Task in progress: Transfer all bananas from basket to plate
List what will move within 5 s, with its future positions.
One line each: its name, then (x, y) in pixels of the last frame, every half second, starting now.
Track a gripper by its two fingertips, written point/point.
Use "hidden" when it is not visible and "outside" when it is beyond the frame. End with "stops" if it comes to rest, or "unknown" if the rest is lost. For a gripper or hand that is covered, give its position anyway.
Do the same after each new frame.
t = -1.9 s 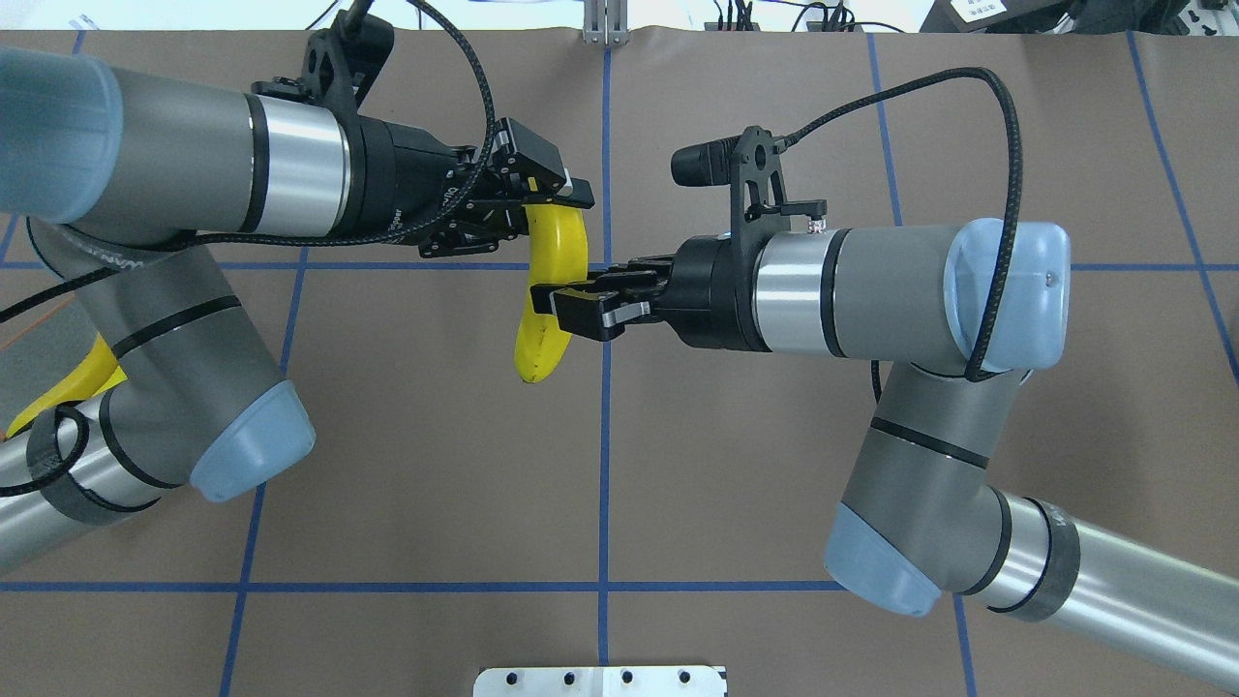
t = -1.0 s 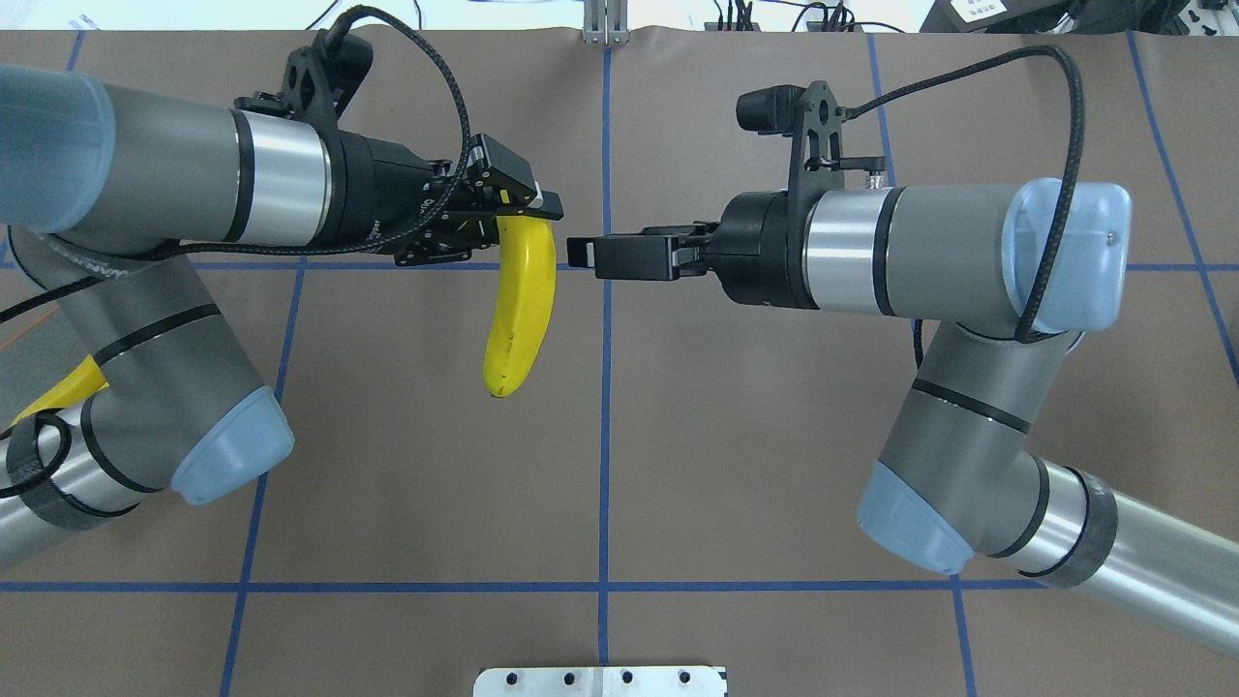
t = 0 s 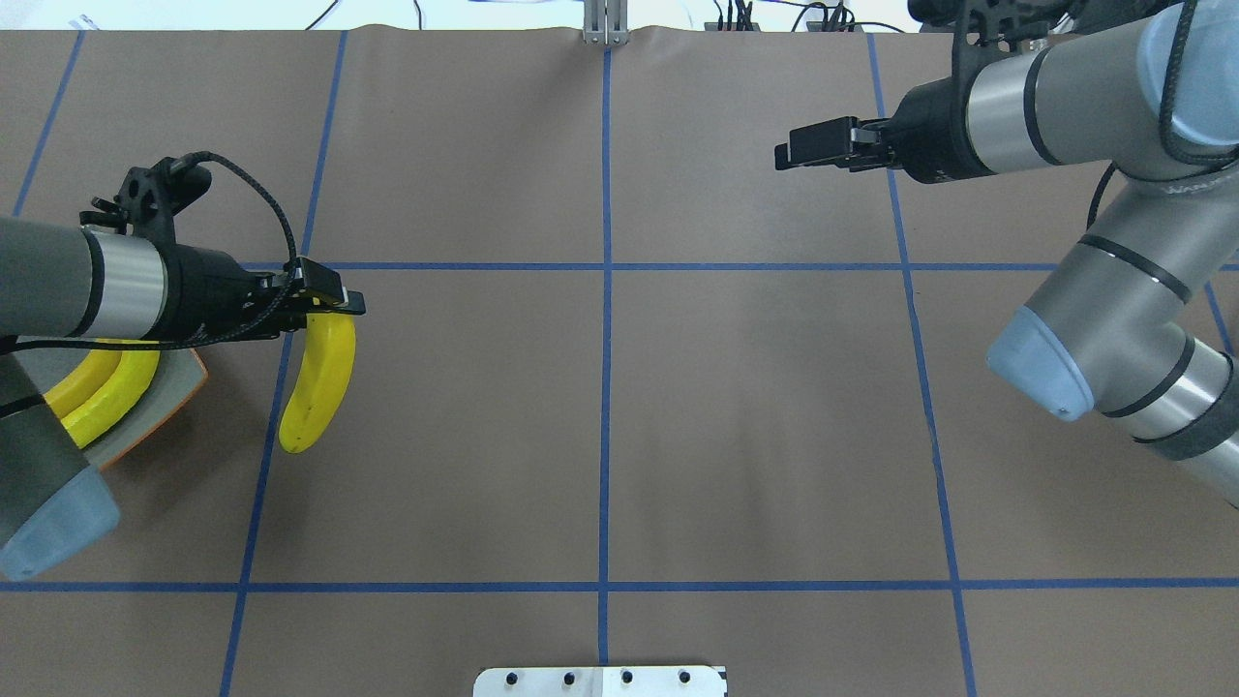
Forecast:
yellow banana: (321, 370) (227, 391) (116, 406) (114, 403) (124, 407) stops
robot's left gripper: (342, 315)/(368, 302) (226, 361)/(255, 354) (133, 376)/(165, 373) (110, 363)/(146, 360) (112, 354)/(177, 351) (115, 339)/(196, 344) (135, 338)/(215, 345) (144, 334)/(223, 340) (150, 330)/(228, 336) (152, 329)/(230, 335) (158, 324)/(236, 331)
robot's right gripper: (779, 159)/(848, 161) (912, 148)/(977, 143) (978, 154)/(1041, 143) (983, 157)/(1045, 146) (985, 157)/(1047, 146) (1056, 151)/(1118, 137) (1222, 188)/outside outside outside outside outside

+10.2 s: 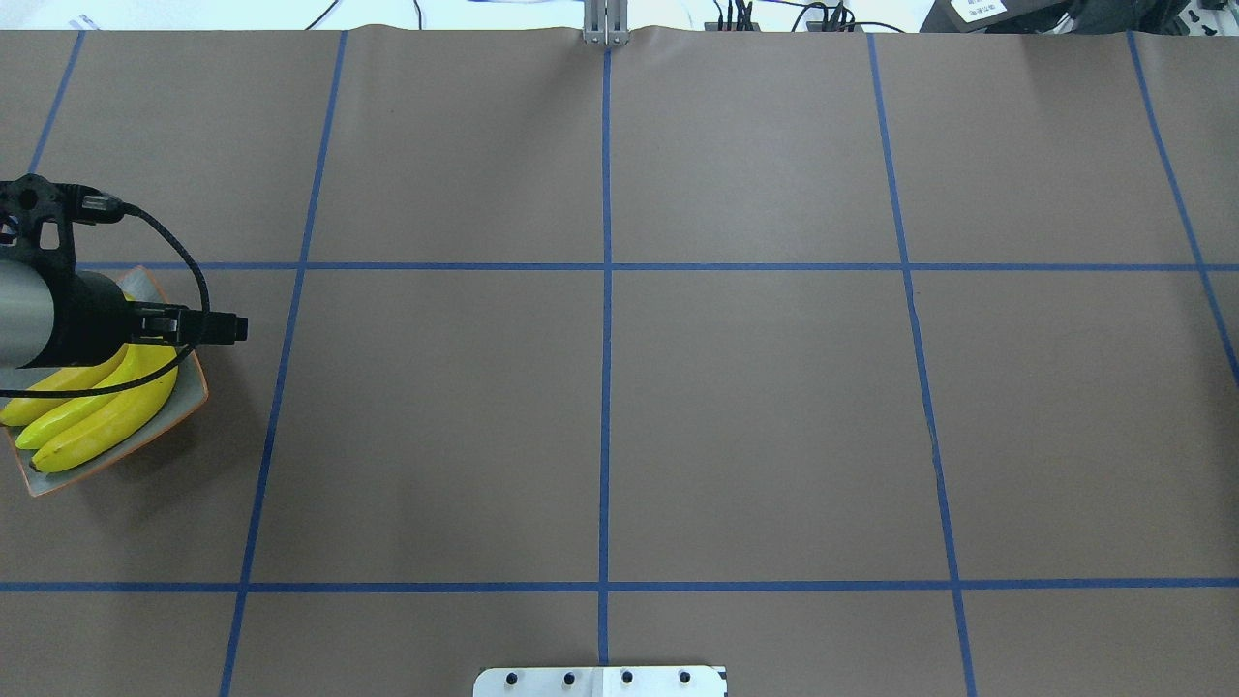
yellow banana: hidden hidden hidden hidden hidden hidden hidden hidden (1173, 72) (1070, 77) (912, 106)
robot's left gripper: (165, 322)/(243, 329) (164, 323)/(242, 330) (164, 324)/(242, 332) (164, 326)/(242, 333) (164, 326)/(241, 334) (165, 326)/(243, 334) (168, 325)/(246, 333) (169, 326)/(247, 333) (171, 325)/(248, 332) (183, 320)/(260, 325) (270, 274)/(344, 273)
robot's right gripper: outside outside outside outside outside outside outside outside outside (1063, 17)/(1098, 30) (913, 45)/(948, 59)

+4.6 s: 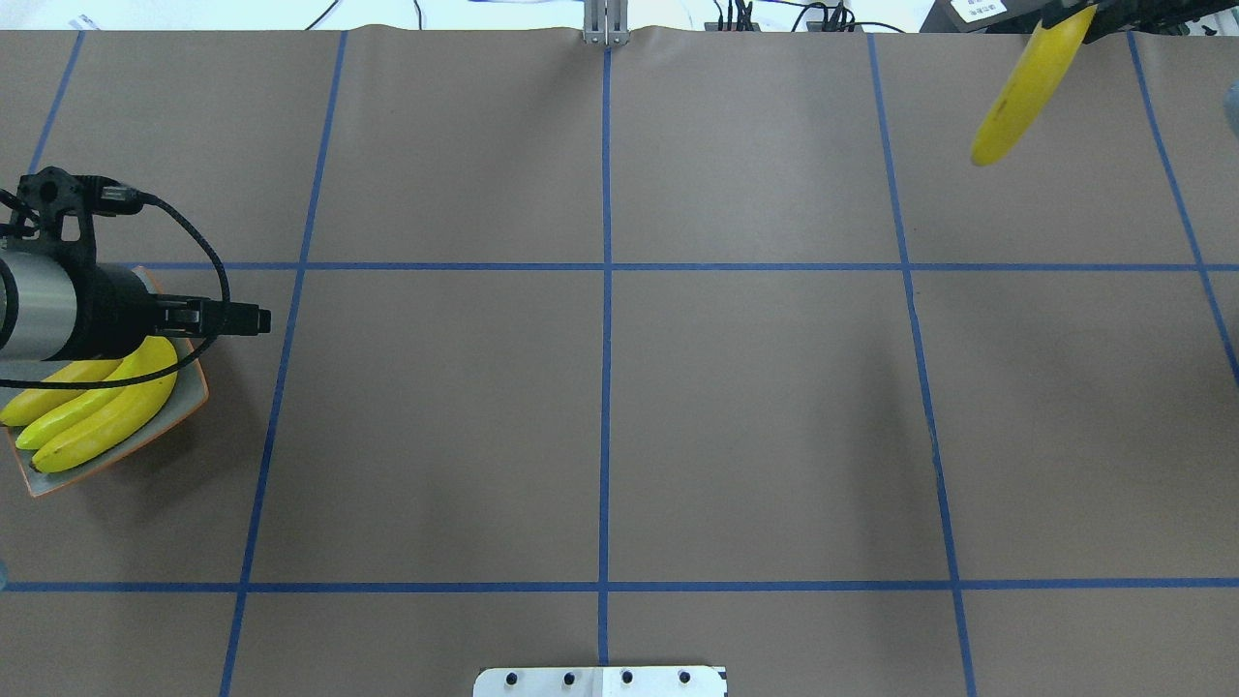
yellow banana: (1034, 79) (879, 118) (806, 158) (760, 199) (730, 243) (701, 285) (680, 312) (667, 319) (655, 314) (658, 319) (677, 331)
robot's left gripper: (199, 312)/(275, 316) (304, 257)/(378, 255) (404, 256)/(472, 260) (501, 283)/(558, 299) (553, 289)/(594, 315) (569, 282)/(605, 310) (581, 300)/(615, 331) (593, 318)/(626, 351) (606, 337)/(639, 373) (631, 364)/(664, 404) (663, 373)/(698, 411)
robot's right gripper: (1018, 22)/(1053, 36) (881, 55)/(917, 67) (802, 102)/(838, 111) (757, 146)/(792, 152) (727, 192)/(762, 196) (693, 247)/(730, 248) (668, 280)/(705, 278) (656, 289)/(693, 286) (640, 282)/(677, 279) stops

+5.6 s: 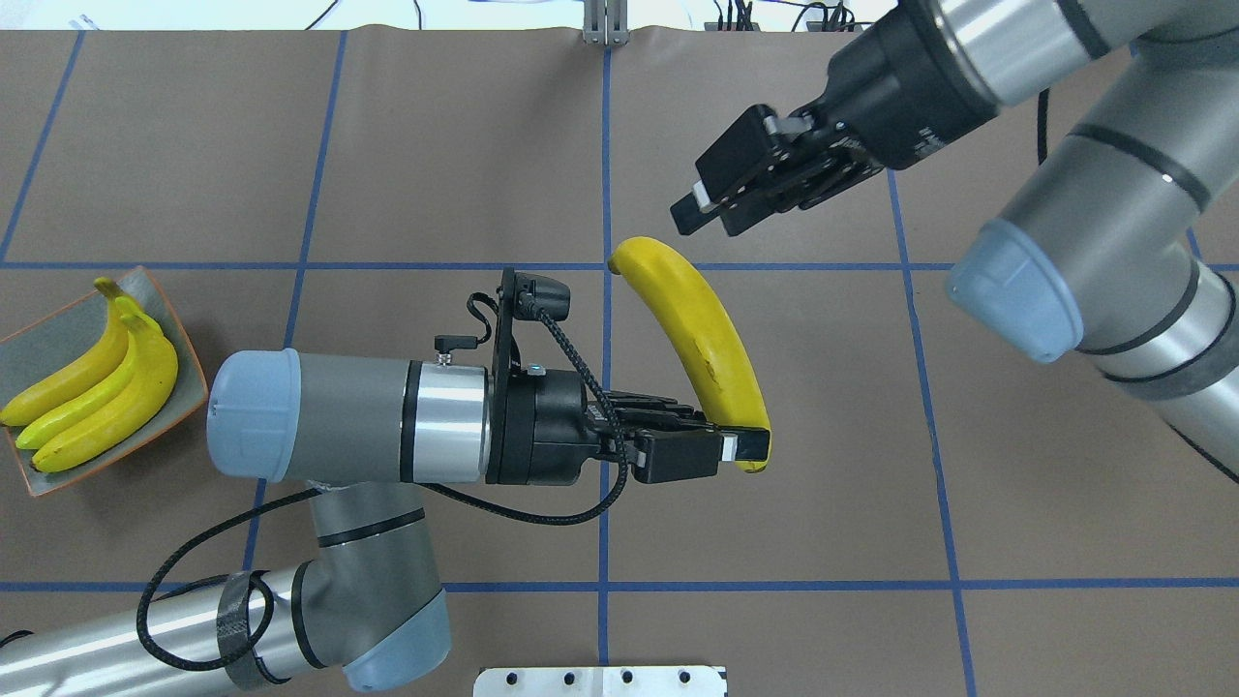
yellow banana: (701, 345) (662, 354) (590, 343) (461, 294) (305, 251) (76, 262) hidden hidden (21, 252) (45, 282) (74, 320)
robot's left gripper: (743, 427)/(764, 442) (715, 438)/(733, 450) (655, 430)/(672, 440) (538, 359)/(555, 364) (367, 330)/(389, 334) (127, 334)/(149, 348) outside/(9, 365) outside outside outside outside
robot's right gripper: (679, 227)/(719, 228) (813, 106)/(874, 131) (932, 36)/(993, 72) (1037, 40)/(1105, 58) (1208, 133)/outside outside outside outside outside stops

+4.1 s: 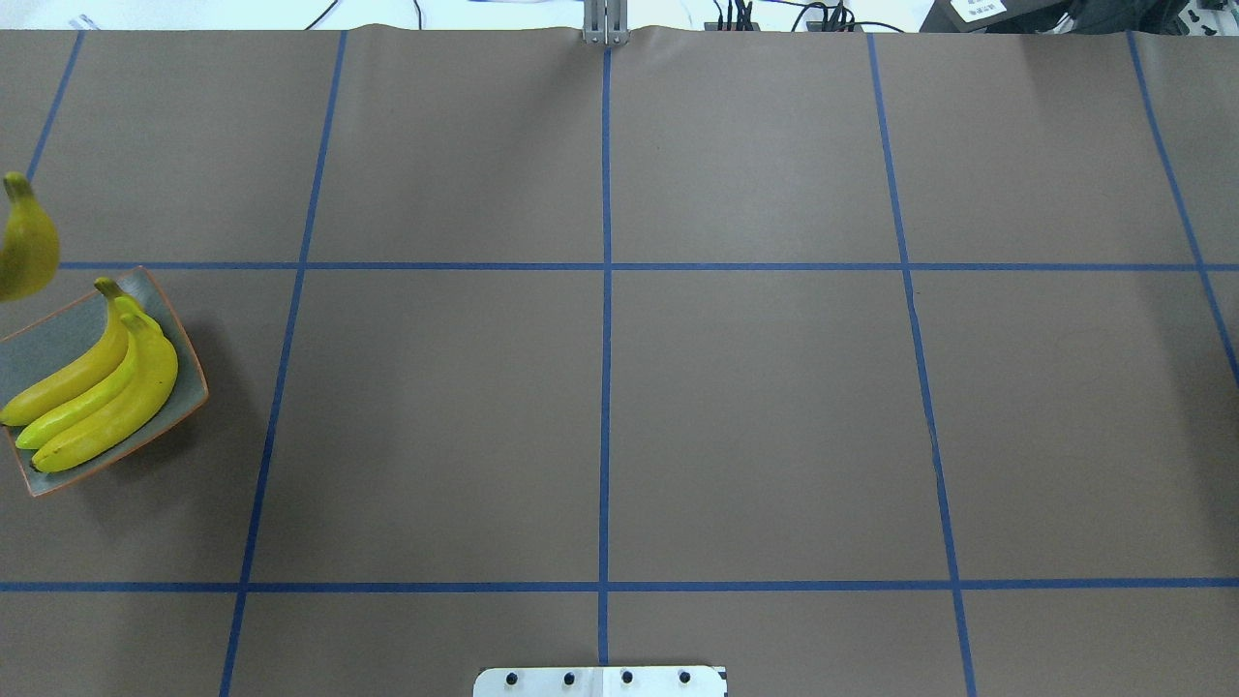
yellow banana: (21, 252) (50, 289) (79, 327) (104, 373) (108, 393) stops
robot's left gripper: outside outside (4, 314)/outside (18, 325)/(9, 360) (24, 318)/(9, 375) (35, 326)/(28, 396) outside/(4, 375) outside outside outside outside

